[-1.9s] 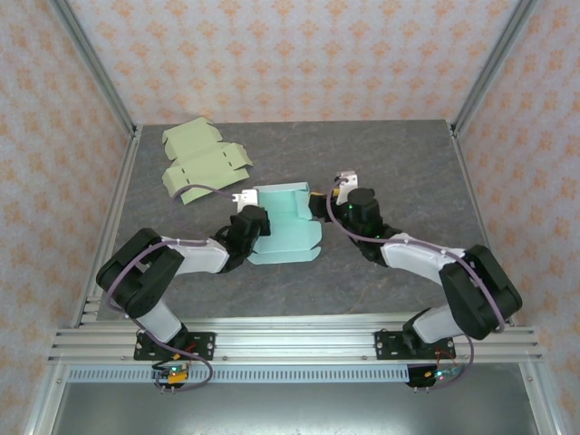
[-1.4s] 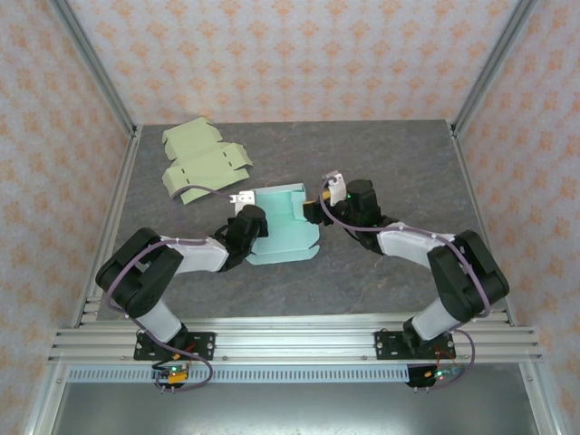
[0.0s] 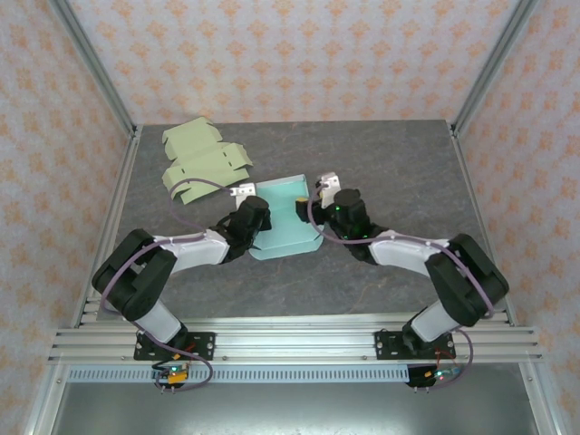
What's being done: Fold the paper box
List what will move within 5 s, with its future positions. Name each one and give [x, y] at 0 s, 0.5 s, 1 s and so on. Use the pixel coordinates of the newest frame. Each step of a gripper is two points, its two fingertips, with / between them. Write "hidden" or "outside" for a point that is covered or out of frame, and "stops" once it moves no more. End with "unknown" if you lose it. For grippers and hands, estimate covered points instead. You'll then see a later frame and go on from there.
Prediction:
mint blue paper box: [285, 217] [289, 221] [290, 223] [290, 223] [291, 223] [292, 223] [294, 246] [296, 251] stops
robot's left gripper: [257, 207]/[258, 207] [265, 202]/[266, 202] [270, 200]/[271, 200] [269, 201]/[271, 202] [272, 203]/[273, 203] [273, 200]/[274, 201] [282, 217]/[283, 218] [289, 223]/[290, 224] [284, 218]/[293, 225] [269, 216]/[279, 222] [224, 195]/[240, 192]
robot's right gripper: [299, 199]/[317, 192] [316, 201]/[329, 183] [310, 206]/[315, 198] [308, 217]/[315, 206] [313, 225]/[318, 216] [316, 225]/[325, 212] [332, 200]/[350, 192] [306, 210]/[320, 202] [304, 225]/[316, 217] [304, 226]/[318, 215] [283, 199]/[309, 187]

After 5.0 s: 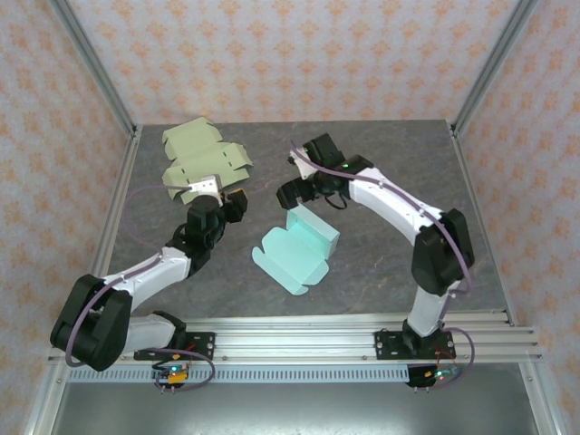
mint blue paper box: [298, 248] [298, 251] [297, 254] [307, 264] [320, 259] [324, 256] [324, 256] [324, 256] [323, 256] [324, 249] [316, 196]
robot's left gripper: [224, 194]/[240, 191] [211, 209]/[233, 202] [210, 209]/[231, 202] [229, 196]/[252, 195] [281, 208]/[296, 234] [299, 213]/[306, 239] [304, 218]/[310, 240] [304, 216]/[309, 238] [309, 222]/[311, 235] [308, 221]/[312, 231] [286, 197]/[296, 196]
robot's right gripper: [283, 199]/[309, 187] [281, 219]/[302, 206] [288, 220]/[297, 213] [291, 231]/[295, 221] [312, 224]/[312, 213] [310, 227]/[309, 216] [310, 227]/[308, 216] [311, 232]/[309, 219] [309, 231]/[307, 217] [318, 232]/[320, 204] [350, 163]/[384, 165]

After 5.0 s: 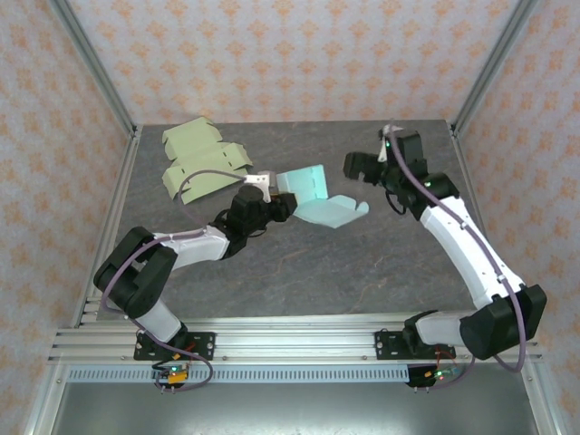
mint blue paper box: [316, 196] [310, 183] [313, 187] [328, 205] [326, 229] [326, 232] [325, 233] [323, 233] [318, 227] [312, 210] [306, 211]
robot's left gripper: [285, 197]/[295, 196] [281, 194]/[289, 190] [284, 195]/[293, 190] [252, 186]/[274, 175] [254, 199]/[279, 195] [277, 196]/[301, 206] [287, 195]/[306, 209] [299, 204]/[306, 208] [297, 204]/[301, 205] [289, 185]/[294, 186] [284, 192]/[289, 192]
robot's right gripper: [351, 162]/[385, 166] [353, 188]/[365, 216] [346, 192]/[347, 194] [353, 185]/[353, 185] [331, 203]/[333, 197] [346, 194]/[370, 180] [352, 220]/[375, 217] [351, 218]/[357, 219] [347, 212]/[350, 212] [338, 188]/[338, 188] [331, 196]/[333, 196]

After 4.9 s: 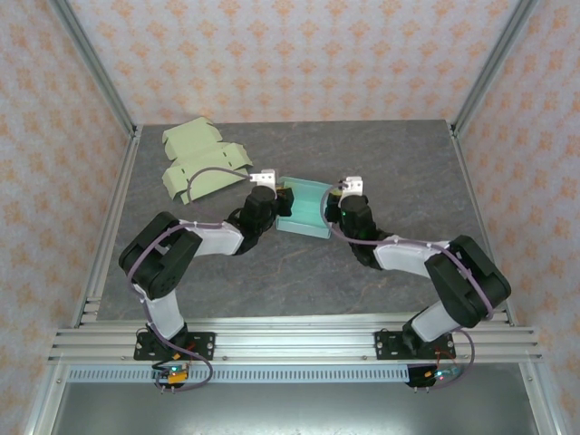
mint blue paper box: [306, 208] [306, 220] [304, 222] [303, 221] [303, 221] [304, 223] [311, 226] [310, 228] [306, 230] stops
robot's left gripper: [285, 190]/[290, 190] [278, 211]/[294, 211] [258, 196]/[282, 194] [265, 193]/[283, 182] [269, 208]/[283, 191] [276, 211]/[287, 195] [285, 217]/[294, 206] [285, 223]/[293, 218] [279, 223]/[289, 220] [274, 230]/[284, 227] [280, 228]/[284, 226]
robot's right gripper: [332, 193]/[334, 193] [332, 211]/[335, 211] [327, 215]/[335, 213] [335, 202]/[356, 202] [328, 184]/[340, 199] [321, 191]/[331, 210] [323, 201]/[333, 218] [325, 218]/[339, 232] [331, 223]/[349, 231] [326, 233]/[340, 238] [332, 222]/[347, 233]

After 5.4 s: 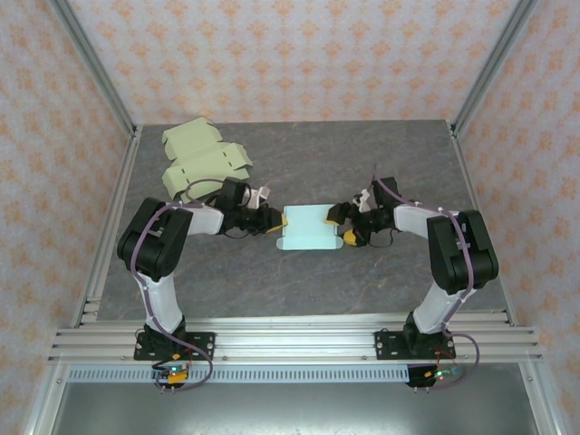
mint blue paper box: [310, 227] [309, 224] [310, 215] [312, 221] [315, 230] [317, 229] [316, 227] [314, 225] [313, 224] [309, 221] [306, 218]
robot's left gripper: [283, 226]/[285, 224] [281, 226]/[284, 224] [267, 216]/[285, 208] [268, 207]/[287, 233] [288, 228]/[296, 255] [294, 225]/[299, 241] [292, 218]/[299, 234] [296, 223]/[301, 239] [295, 221]/[300, 236] [291, 213]/[299, 229] [268, 193]/[293, 213]
robot's right gripper: [325, 222]/[340, 237] [319, 216]/[329, 230] [321, 208]/[325, 219] [329, 209]/[333, 222] [326, 221]/[332, 233] [334, 215]/[343, 238] [352, 212]/[365, 223] [338, 212]/[348, 208] [337, 204]/[339, 203] stops

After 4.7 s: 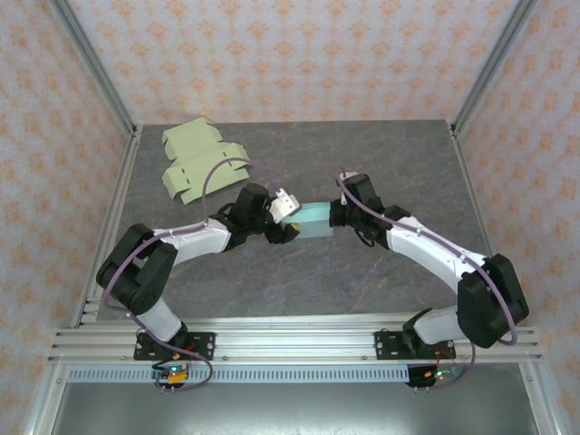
mint blue paper box: [307, 220] [305, 217] [305, 217] [306, 216] [306, 213] [306, 214] [305, 213] [306, 212] [307, 211] stops
robot's left gripper: [287, 210]/[298, 228] [260, 189]/[287, 205] [274, 195]/[283, 200] [279, 201]/[284, 204] [283, 202]/[286, 203] [267, 191]/[281, 199] [270, 198]/[282, 207] [279, 200]/[279, 201] [284, 200]/[284, 200] stops

